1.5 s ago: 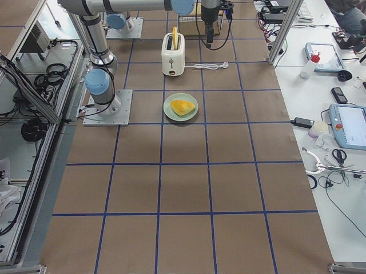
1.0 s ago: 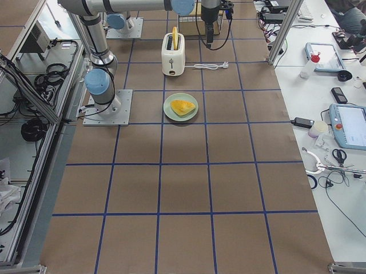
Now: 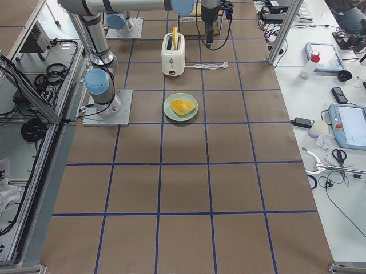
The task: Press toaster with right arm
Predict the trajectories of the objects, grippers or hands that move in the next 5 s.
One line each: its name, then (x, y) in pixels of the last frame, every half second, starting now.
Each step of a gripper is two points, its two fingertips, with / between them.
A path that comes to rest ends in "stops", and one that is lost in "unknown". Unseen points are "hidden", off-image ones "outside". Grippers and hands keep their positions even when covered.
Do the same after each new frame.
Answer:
black robot gripper: (208, 47)/(210, 47) (202, 52)/(204, 52) (195, 57)/(197, 57) (189, 62)/(191, 63) (192, 61)/(193, 61) (187, 61)/(189, 61) (182, 61)/(183, 61) (177, 61)/(179, 62) (174, 61)/(176, 62) (171, 62)/(173, 63) (171, 62)/(172, 63)

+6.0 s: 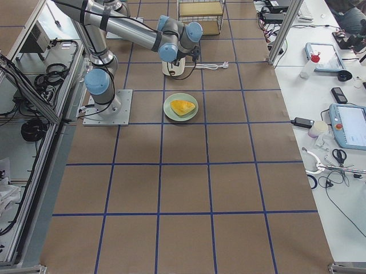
black robot gripper: (171, 62)/(172, 63) (171, 62)/(172, 63) (171, 63)/(172, 64) (170, 65)/(172, 66) (171, 66)/(172, 67) (171, 66)/(172, 67) (176, 62)/(178, 63) (188, 54)/(190, 55) (200, 50)/(201, 51) (211, 47)/(212, 47) (214, 46)/(216, 46)

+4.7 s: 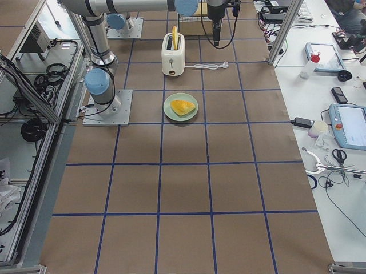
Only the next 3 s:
black robot gripper: (216, 46)/(217, 46) (213, 46)/(215, 46) (211, 46)/(213, 46) (210, 47)/(212, 47) (209, 47)/(211, 47) stops

